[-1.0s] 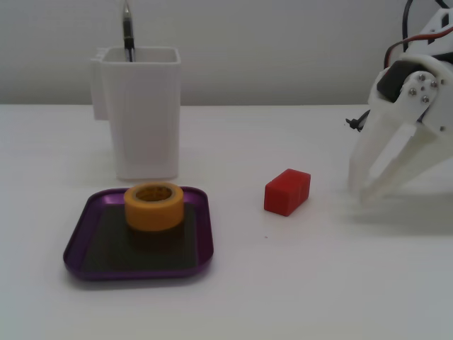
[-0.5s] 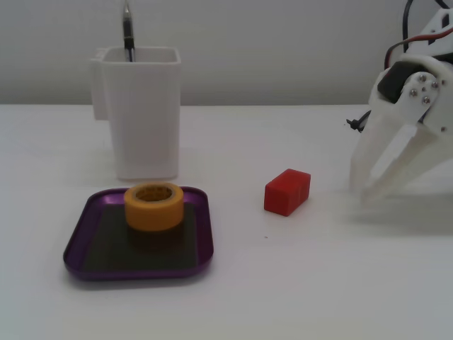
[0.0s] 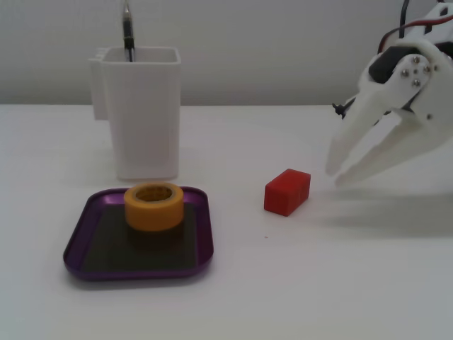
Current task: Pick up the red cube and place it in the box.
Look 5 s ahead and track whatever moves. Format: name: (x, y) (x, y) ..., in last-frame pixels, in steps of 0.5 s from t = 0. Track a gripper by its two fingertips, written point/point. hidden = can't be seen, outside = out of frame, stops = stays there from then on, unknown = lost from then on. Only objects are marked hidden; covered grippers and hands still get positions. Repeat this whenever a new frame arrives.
red cube: (287, 192) (287, 192) (287, 192) (292, 194) (299, 198) (301, 157) (255, 110) (150, 157) (154, 222) (157, 243) (143, 245)
white robot gripper: (330, 174)/(338, 184) (304, 125)/(311, 136) (272, 144)/(311, 164) (261, 163)/(310, 184) (274, 191)/(316, 205) (277, 162)/(321, 174) (227, 115)/(278, 130) (120, 169)/(166, 181) (123, 228)/(168, 245) (128, 251)/(178, 260) (108, 247)/(169, 264)

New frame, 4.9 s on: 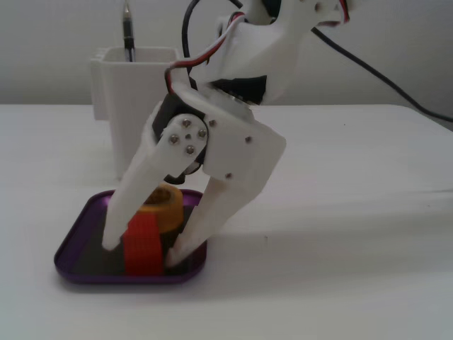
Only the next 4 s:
white robot gripper: (108, 247)/(169, 264) outside (304, 0)/(328, 50) (308, 120)/(342, 153) (320, 160)/(349, 183) (335, 173)/(353, 189) (349, 186)/(357, 195) stops

